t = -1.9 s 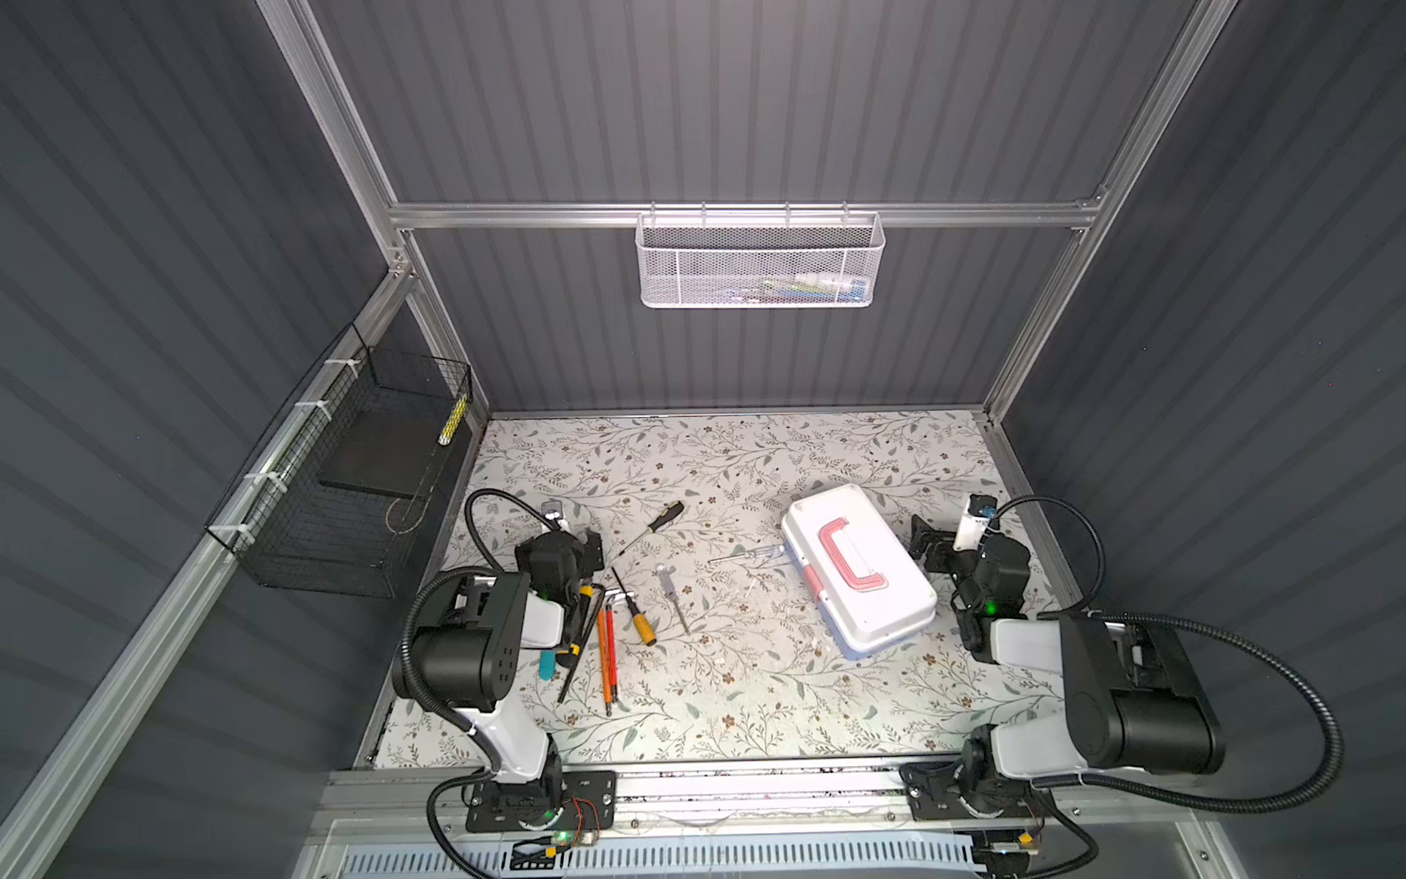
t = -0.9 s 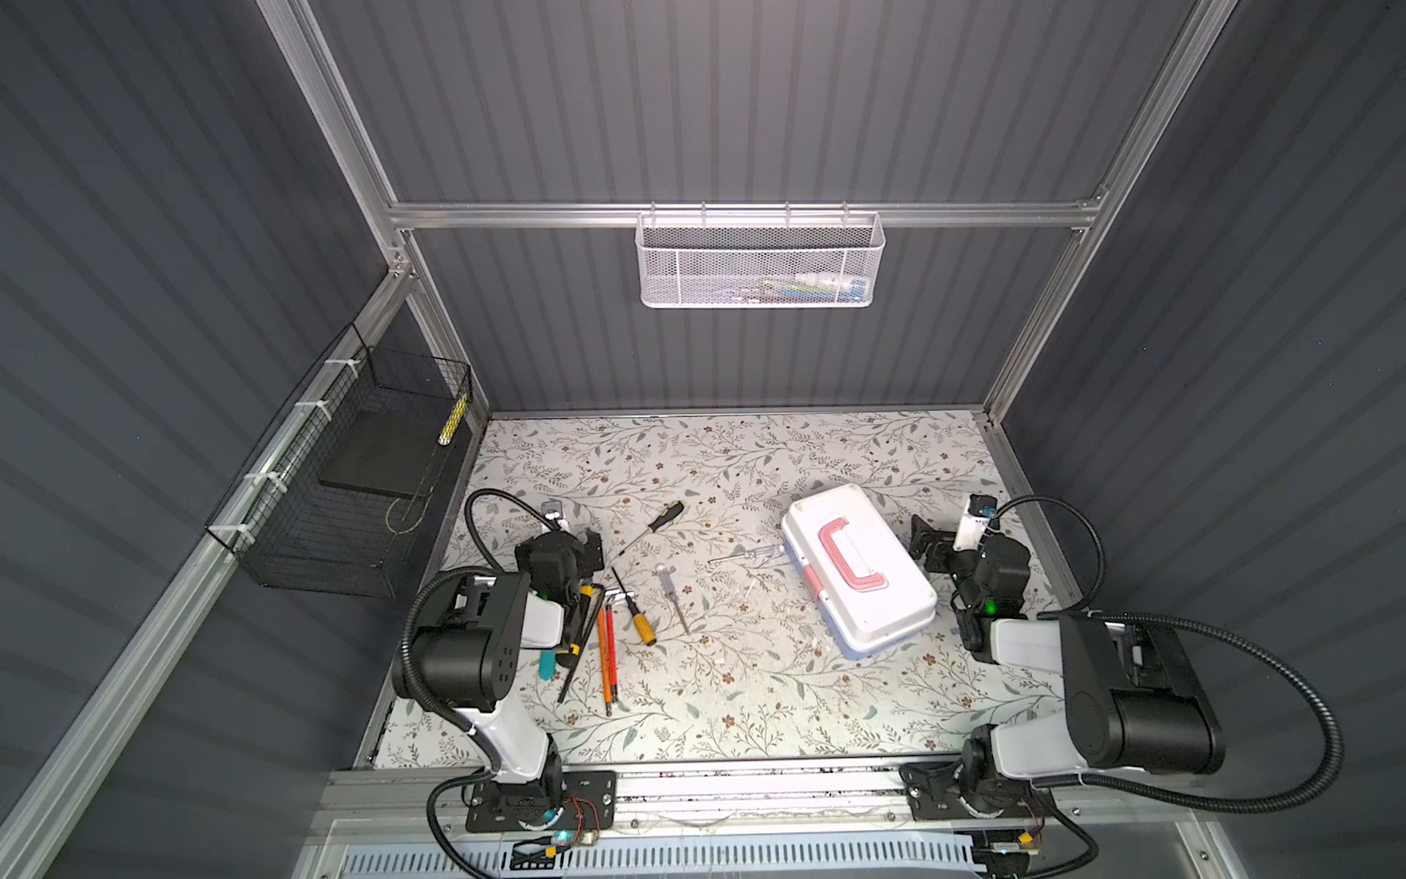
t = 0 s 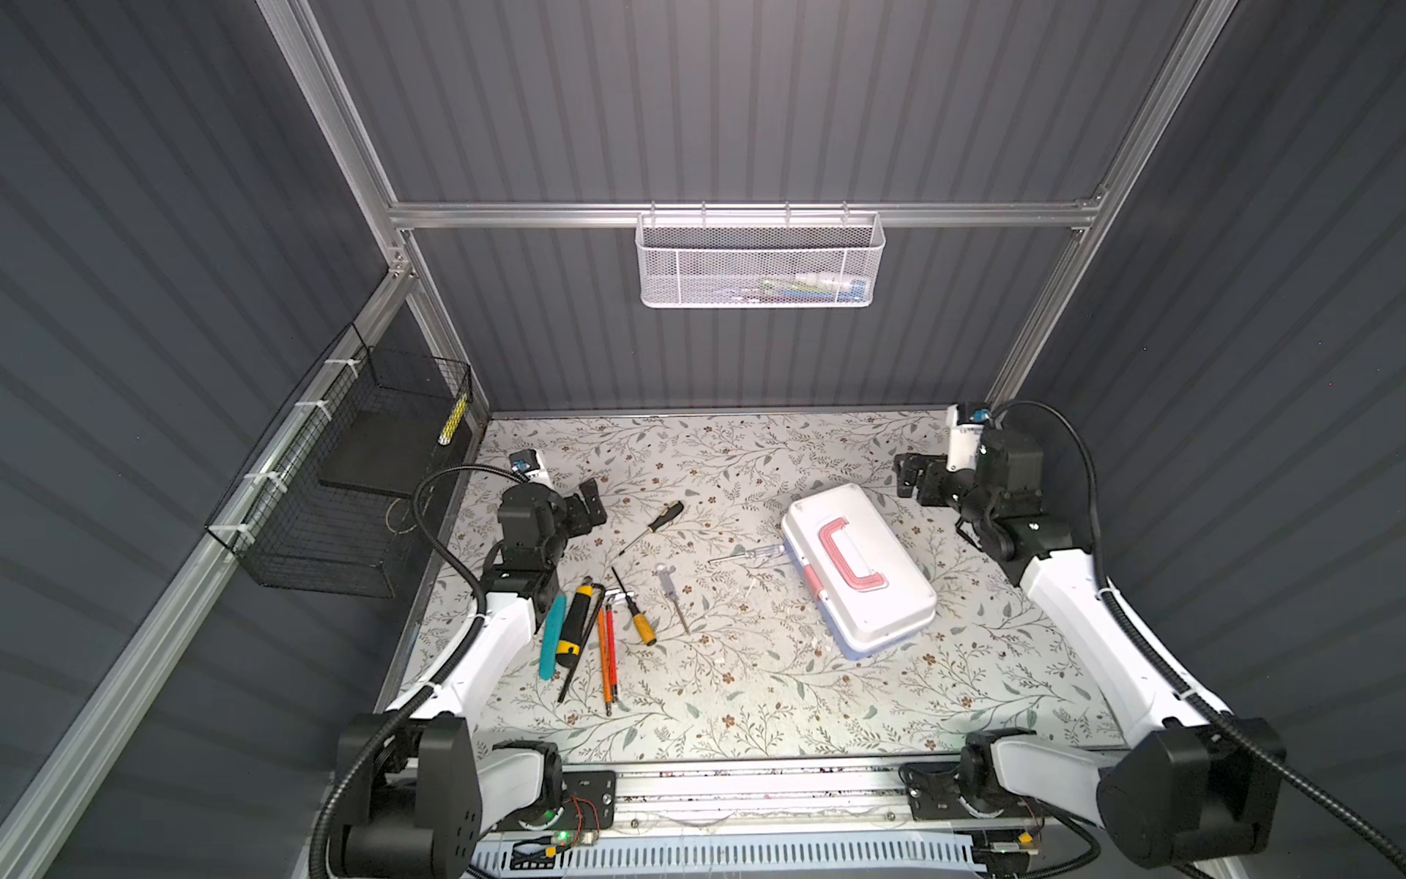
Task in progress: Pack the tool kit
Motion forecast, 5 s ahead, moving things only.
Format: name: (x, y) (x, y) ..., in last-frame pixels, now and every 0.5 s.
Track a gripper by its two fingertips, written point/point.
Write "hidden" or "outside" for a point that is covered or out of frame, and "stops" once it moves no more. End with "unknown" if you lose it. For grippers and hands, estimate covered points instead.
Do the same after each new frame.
blue toolbox with white lid and pink handle: (857, 571) (857, 571) (857, 571) (855, 573) (845, 581) (841, 585) (835, 588) (826, 592) stops
robot's left gripper: (542, 497)/(595, 483) (602, 537)/(650, 527) (611, 545)/(658, 537) (612, 551)/(659, 543) (631, 560)/(673, 557) (692, 594)/(735, 600) (714, 594)/(758, 600) (729, 573)/(773, 580) (715, 575)/(762, 581) (670, 575)/(723, 575) (663, 584)/(716, 582)
robot's right gripper: (897, 459)/(951, 462) (826, 559)/(871, 550) (810, 581)/(854, 571) (803, 584)/(844, 575) (795, 599)/(833, 598) (789, 576)/(830, 575) (783, 578)/(822, 578) (775, 576)/(804, 585) (804, 553)/(837, 559) (802, 564)/(841, 556) (818, 568)/(838, 563)

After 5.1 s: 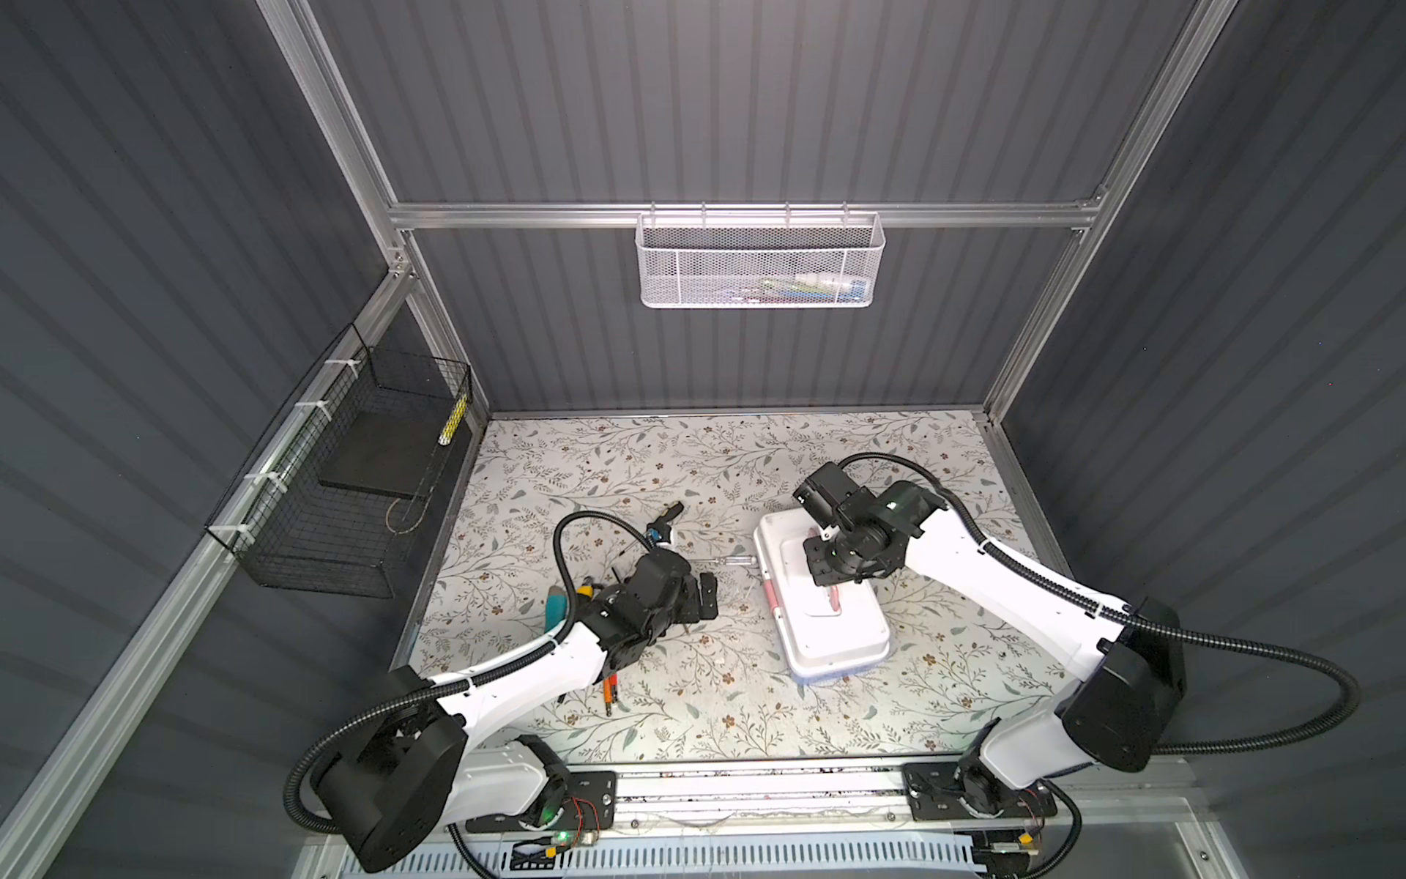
blue toolbox with white lid and pink handle: (822, 593) (822, 593) (819, 598) (819, 589) (841, 591) (846, 589) (837, 589) (834, 589) (833, 589) (846, 587) (850, 585)
robot's left gripper: (663, 584)/(716, 582) (663, 583)/(716, 582) (673, 561)/(726, 559) (693, 551)/(746, 551) (747, 556)/(796, 558) (786, 521)/(839, 522) (799, 545)/(852, 547) (797, 565)/(848, 567) (805, 564)/(855, 568) (825, 560)/(868, 564) (831, 559)/(870, 563)
robot's right gripper: (820, 568)/(837, 564) (825, 570)/(829, 569) (830, 574)/(834, 575) (855, 572)/(858, 574) (885, 589)/(889, 591) stops

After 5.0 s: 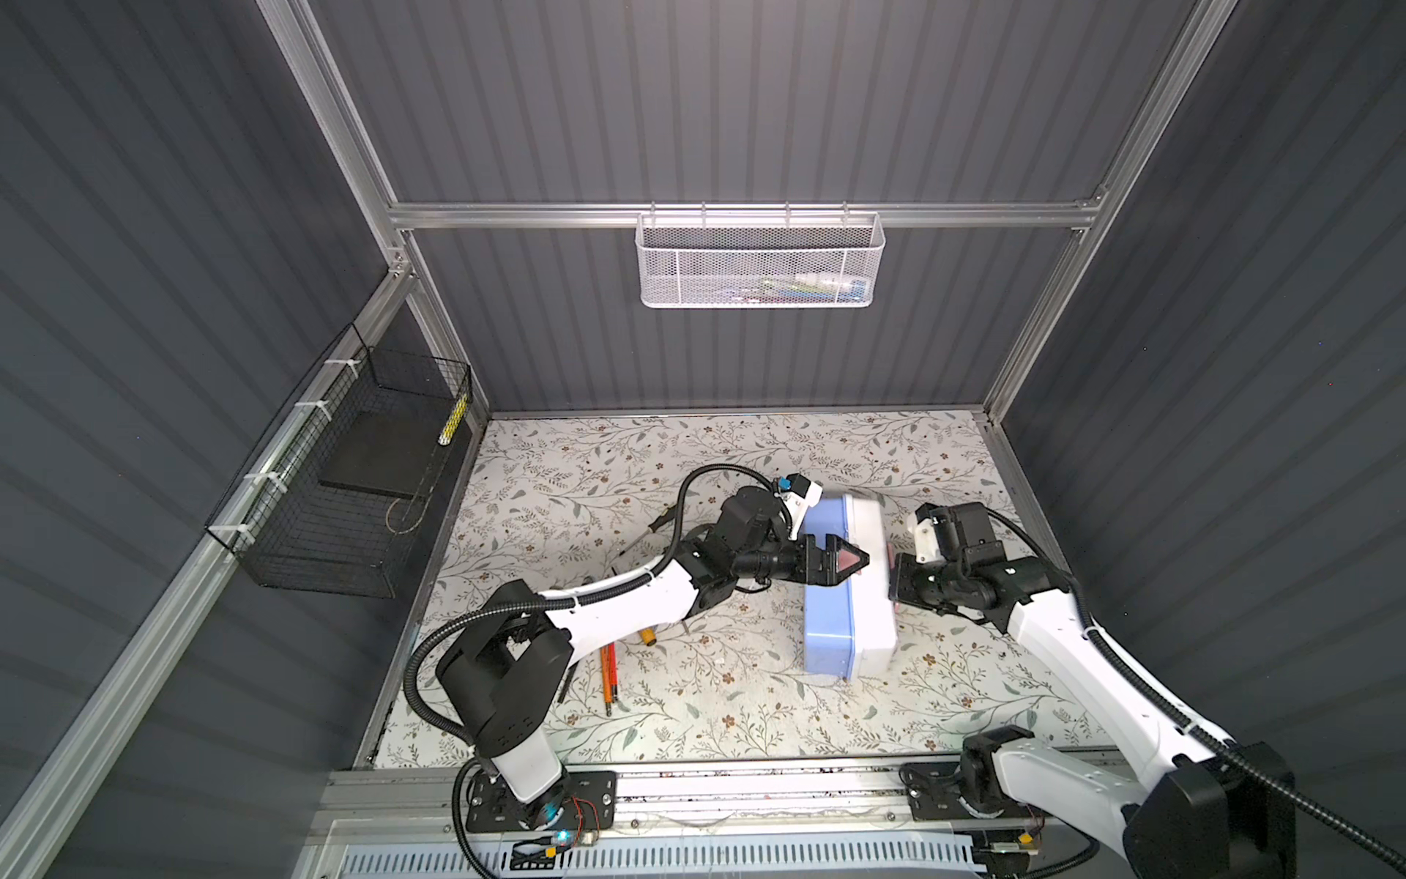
robot's left gripper: (831, 559)/(870, 563) (831, 561)/(870, 564) (830, 564)/(866, 566) (842, 548)/(869, 547) (802, 542)/(845, 544) (791, 558)/(836, 560) (802, 562)/(847, 565) (816, 562)/(859, 565) (842, 560)/(879, 560) (762, 538)/(809, 542) (725, 552)/(773, 558)
robot's right gripper: (883, 581)/(887, 583) (884, 581)/(888, 583) (883, 581)/(887, 582) (876, 577)/(880, 578) (875, 578)/(878, 579) (875, 578)/(878, 579) (873, 578)/(877, 579) (876, 578)/(880, 579) (883, 580)/(888, 581) (887, 573)/(891, 574) (890, 553)/(894, 554)

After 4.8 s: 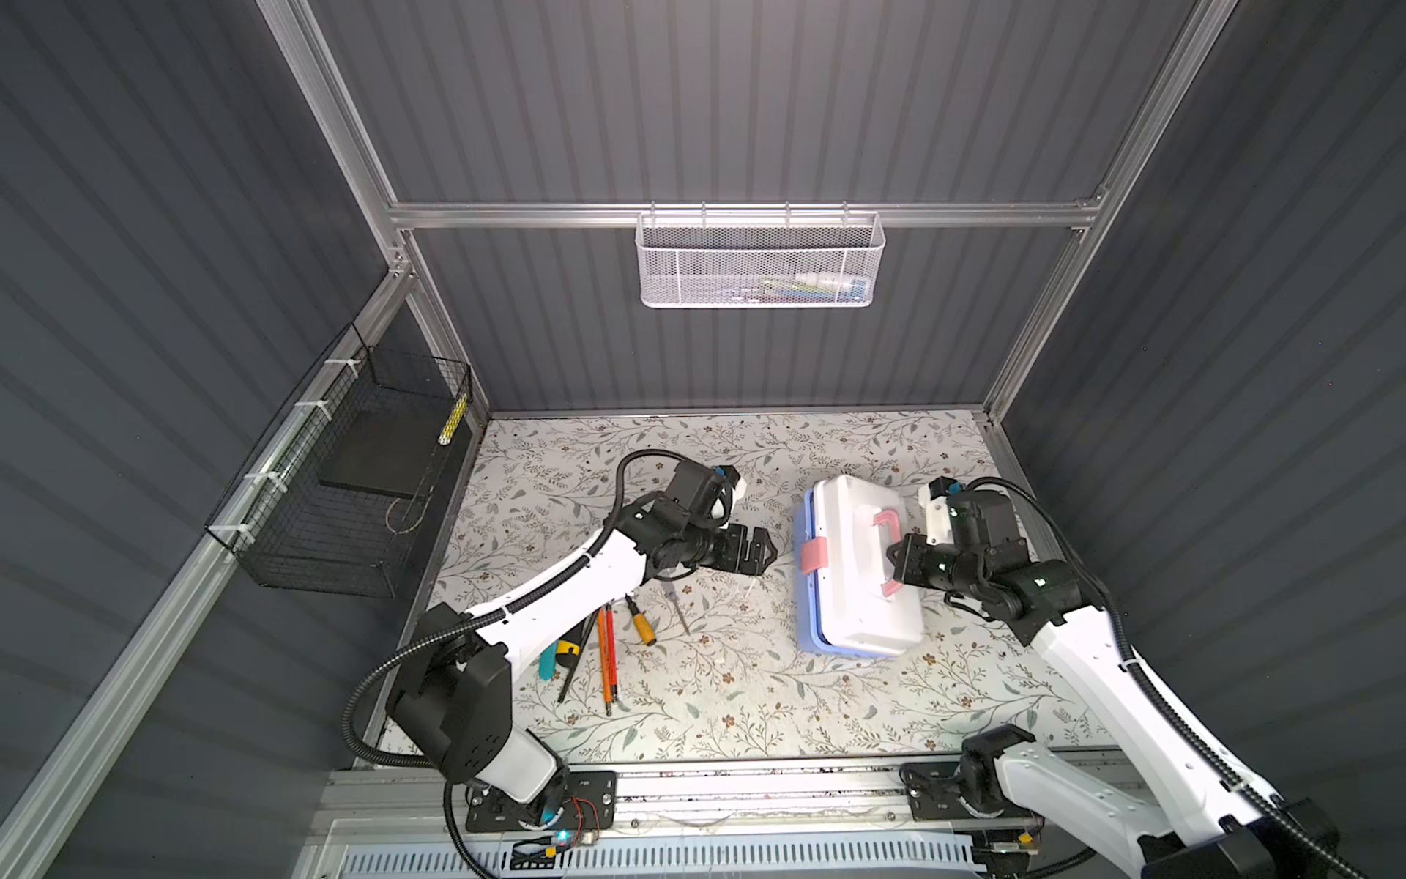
blue toolbox with white lid and pink handle: (857, 569) (867, 582) (861, 576) (864, 575) (866, 571) (869, 572) (884, 578) (895, 581) (902, 586) (906, 594) (905, 598)
robot's left gripper: (724, 547)/(774, 554) (734, 557)/(782, 562) (752, 577)/(798, 581) (757, 580)/(802, 583) (762, 581)/(807, 585) (769, 581)/(813, 586) (779, 579)/(824, 587) (777, 578)/(823, 586) (766, 577)/(813, 584) (758, 578)/(806, 585) (752, 582)/(800, 587)
robot's right gripper: (891, 551)/(895, 552) (881, 556)/(885, 557) (895, 551)/(897, 553) (907, 553)/(908, 556) (915, 550)/(916, 553) (916, 550)/(917, 553) (937, 559)/(940, 562) (977, 570)/(981, 572) (990, 571)/(1016, 589) (1010, 562)/(1040, 586) (991, 549)/(1011, 566)

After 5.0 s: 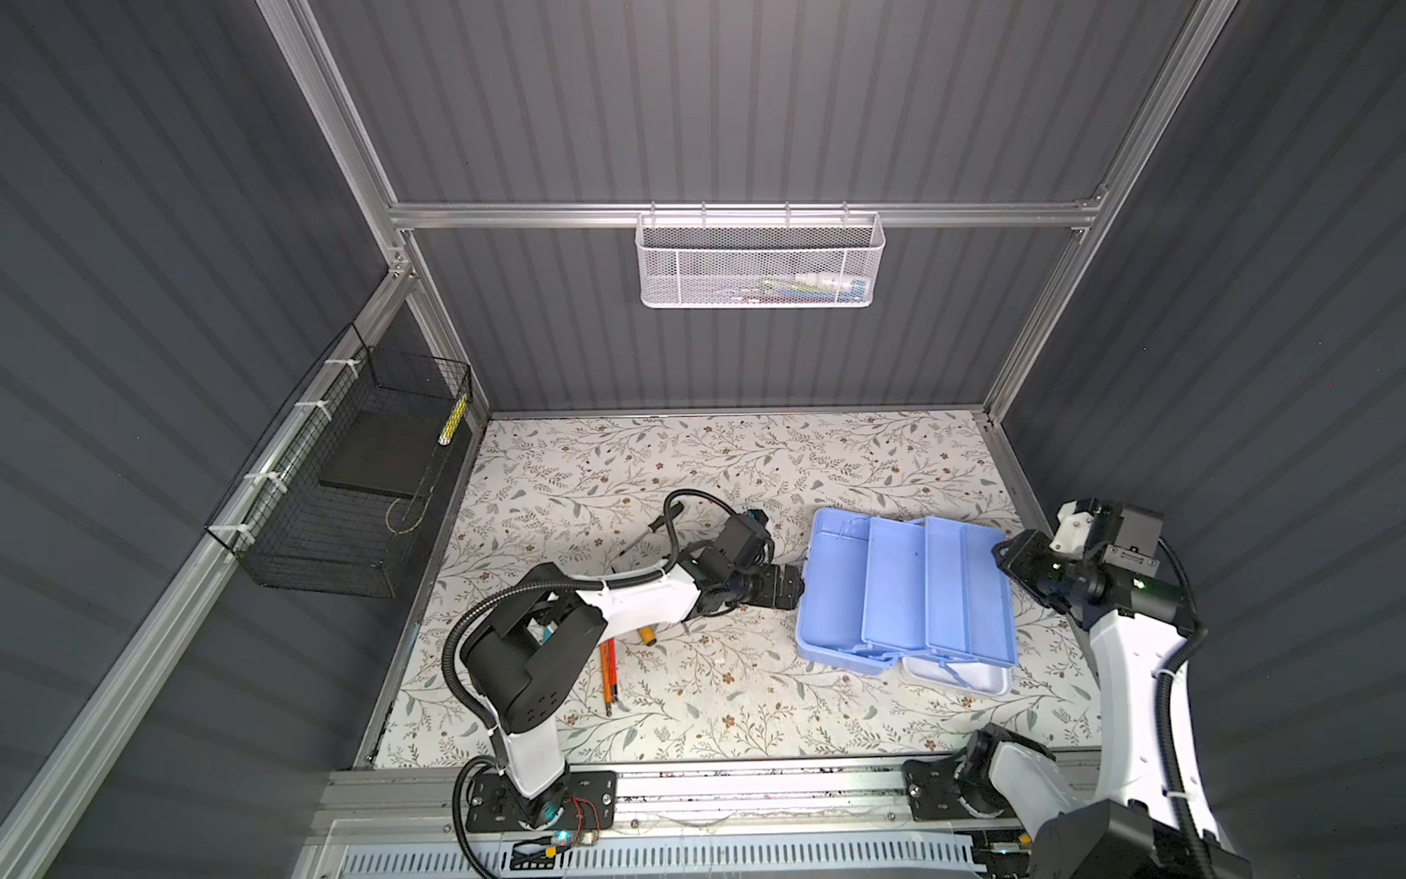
robot's left gripper: (752, 582)/(800, 587) (752, 582)/(800, 587) (761, 591)/(809, 599) (744, 577)/(795, 589) (578, 547)/(636, 539) (522, 592)/(583, 574) stops
robot's right gripper: (994, 548)/(1014, 566) (958, 565)/(978, 576) (938, 531)/(957, 539) (921, 491)/(949, 499) (789, 507)/(816, 487) (730, 560)/(748, 534) (721, 568)/(734, 544) (720, 572)/(728, 558) (739, 577)/(744, 572) (854, 529)/(863, 527) (938, 543)/(948, 542)

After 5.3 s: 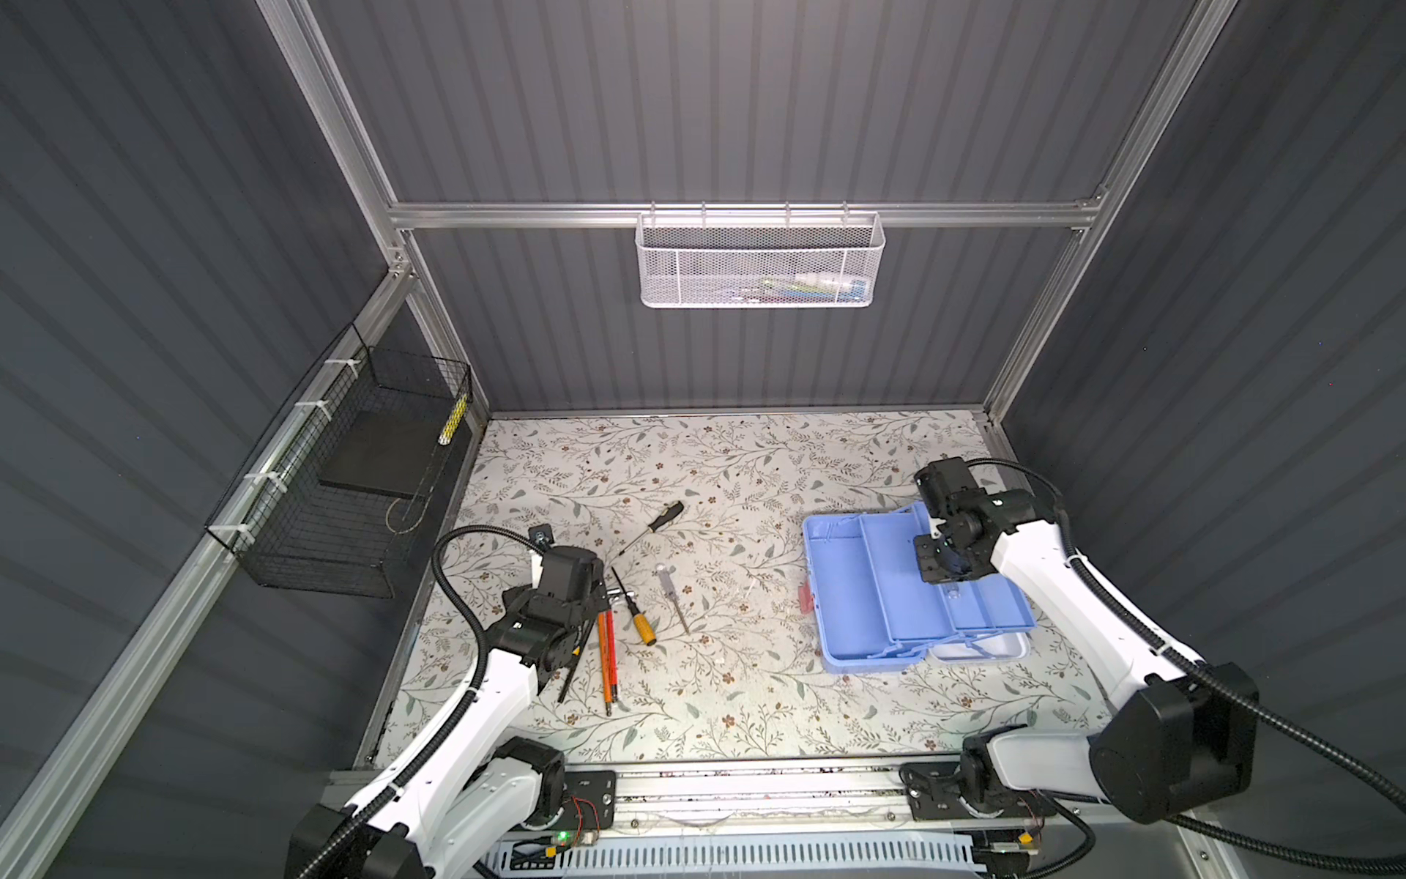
silver wrench: (672, 598) (672, 598) (672, 598) (672, 598) (672, 598) (673, 598) (689, 590) (798, 538) (927, 552) (943, 566) (938, 571)
robot's right gripper: (942, 567)/(952, 566) (937, 567)/(955, 565) (883, 519)/(912, 512) (696, 581)/(716, 567) (653, 594)/(671, 582) (659, 591)/(672, 583) (663, 585)/(670, 581) (783, 491)/(791, 488) (933, 521)/(942, 522) (936, 535)/(945, 535) (927, 543)/(943, 543)

